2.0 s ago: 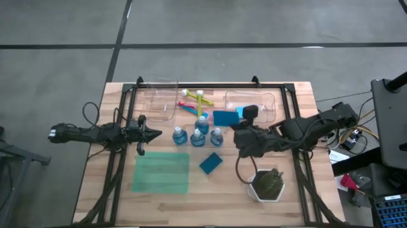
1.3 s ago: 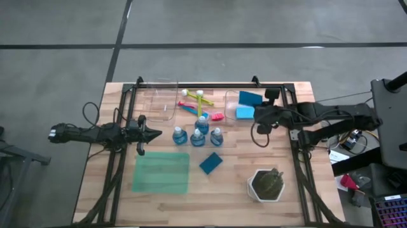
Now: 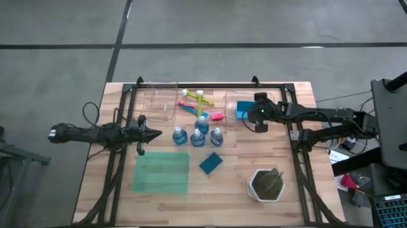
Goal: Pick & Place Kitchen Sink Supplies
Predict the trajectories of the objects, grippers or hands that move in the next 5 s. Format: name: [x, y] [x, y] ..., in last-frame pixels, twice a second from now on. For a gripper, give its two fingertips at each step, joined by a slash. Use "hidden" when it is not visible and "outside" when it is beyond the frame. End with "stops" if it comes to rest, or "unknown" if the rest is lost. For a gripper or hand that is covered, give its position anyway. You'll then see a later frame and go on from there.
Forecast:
robot's right gripper: [250, 111]/[250, 111] [248, 115]/[248, 115] [249, 114]/[249, 114] [249, 114]/[249, 114] [250, 113]/[250, 109] [244, 112]/[244, 107] [235, 104]/[236, 100] [221, 120]/[222, 117] [217, 150]/[216, 145] [213, 167]/[210, 161] [214, 169]/[211, 165]

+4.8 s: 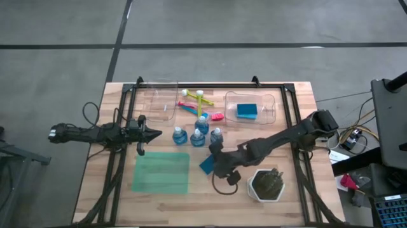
blue sponge: [211, 163] [211, 163] [211, 163] [211, 162] [207, 158] [209, 148] [231, 115] [244, 103] [249, 102] [250, 104] [249, 107]
robot's right gripper: [213, 169]/[211, 164] [215, 171]/[212, 166] [215, 168]/[213, 164] [213, 165]/[213, 165] [209, 167]/[209, 167] [212, 153]/[212, 153] [232, 120]/[232, 120] [246, 106]/[246, 106] [250, 107]/[250, 107] [248, 108]/[248, 108] [248, 110]/[248, 110]

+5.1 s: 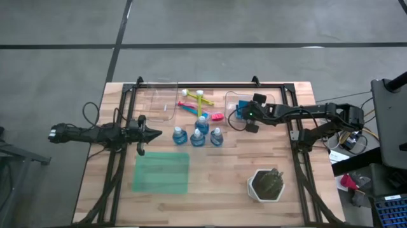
blue dish soap bottle: [217, 137] [217, 137] [217, 137] [217, 137] [217, 137] [217, 137] [217, 137] [217, 137] [212, 144] [206, 152] [200, 160]
robot's right gripper: [248, 111]/[248, 111] [248, 113]/[248, 113] [245, 112]/[246, 108] [240, 106]/[242, 102] [224, 123]/[225, 118] [221, 139]/[221, 133] [217, 137]/[220, 127] [215, 136]/[219, 127] [214, 136]/[217, 129] [212, 139]/[214, 134] [205, 159]/[205, 152]

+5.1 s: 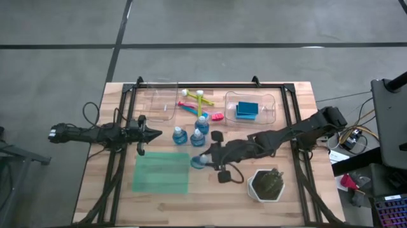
blue dish soap bottle: [199, 162] [184, 160] stops
robot's right gripper: [202, 162]/[201, 155] [184, 164]/[182, 157] [180, 162]/[179, 156] [181, 161]/[180, 154] [181, 161]/[179, 155] [179, 162]/[178, 154] [180, 161]/[178, 147] [198, 146]/[197, 143] [234, 132]/[234, 132] [258, 130]/[258, 130] [253, 135]/[253, 135]

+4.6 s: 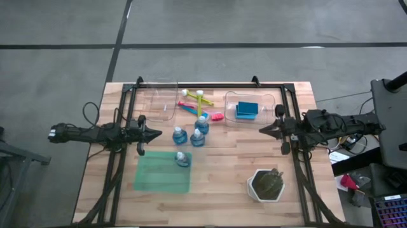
robot's left gripper: [161, 133]/[161, 133] [161, 133]/[161, 133] [161, 133]/[161, 133] [161, 133]/[161, 133] [161, 133]/[161, 133] [161, 131]/[161, 131] [156, 124]/[156, 127] [167, 120]/[169, 131] [175, 120]/[179, 131] [179, 123]/[181, 132] [180, 123]/[181, 129]

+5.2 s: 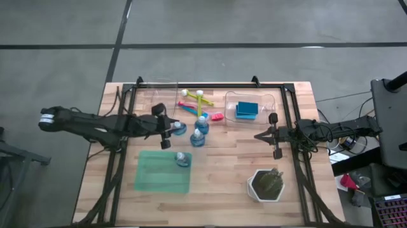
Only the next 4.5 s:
blue dish soap bottle: [179, 128] [177, 125] [173, 142] [173, 161] [177, 171] [180, 173] stops
robot's left gripper: [179, 120]/[180, 125] [172, 113]/[173, 120] [167, 127]/[166, 134] [166, 155]/[163, 162] [179, 164]/[177, 170] [181, 166]/[180, 172] [182, 164]/[180, 173] [185, 147]/[185, 157] [190, 128]/[192, 137] [196, 123]/[198, 131]

